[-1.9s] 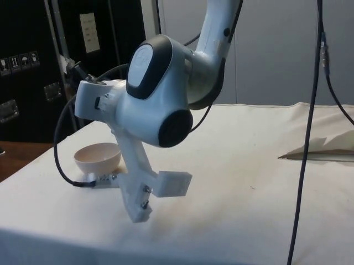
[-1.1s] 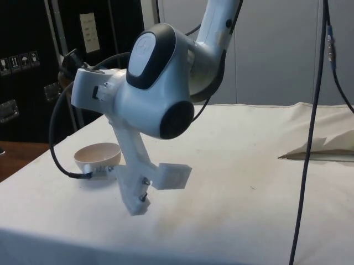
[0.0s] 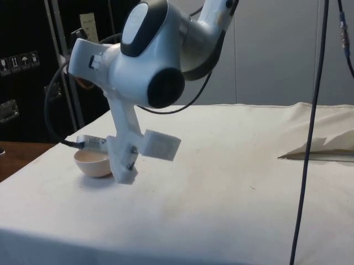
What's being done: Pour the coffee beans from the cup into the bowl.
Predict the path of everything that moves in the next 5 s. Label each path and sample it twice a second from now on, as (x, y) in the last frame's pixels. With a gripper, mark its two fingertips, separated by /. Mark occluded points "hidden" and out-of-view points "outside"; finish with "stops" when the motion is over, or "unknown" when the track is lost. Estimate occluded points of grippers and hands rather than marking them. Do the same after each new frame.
brown wooden cup: (82, 73) (90, 72) (99, 71) (108, 73) (119, 78) (128, 84) (134, 89) (141, 95) (146, 100) (149, 107) (153, 114)
robot gripper: (84, 67)/(81, 70) (92, 66)/(90, 69) (101, 66)/(98, 69) (110, 68)/(107, 70) (120, 73)/(118, 76) (129, 78)/(127, 81) (136, 83)/(133, 86) (143, 89)/(140, 92) (148, 96)/(145, 97) (152, 101)/(149, 103) (155, 108)/(152, 109)

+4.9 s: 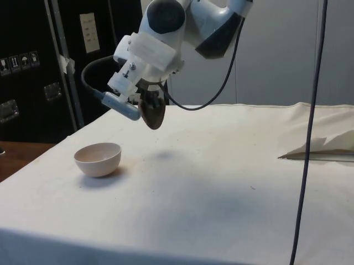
brown wooden cup: (152, 113) (155, 120) (159, 128) (161, 130) (163, 133) (168, 135) (175, 136) (179, 140) (181, 144) (182, 146) (182, 149)
robot gripper: (154, 107)/(152, 108) (157, 113)/(154, 114) (160, 120)/(158, 121) (162, 123)/(159, 123) (164, 126)/(161, 126) (168, 128)/(165, 126) (174, 129)/(172, 128) (176, 134)/(174, 132) (177, 137)/(176, 135) (177, 140)/(177, 138) (177, 143)/(177, 141)

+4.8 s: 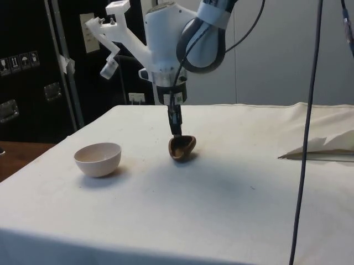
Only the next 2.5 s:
robot gripper: (178, 142)/(177, 140) (177, 145)/(177, 142) (177, 148)/(176, 145) (174, 141)/(174, 132) (170, 128)/(171, 118) (166, 113)/(168, 104)

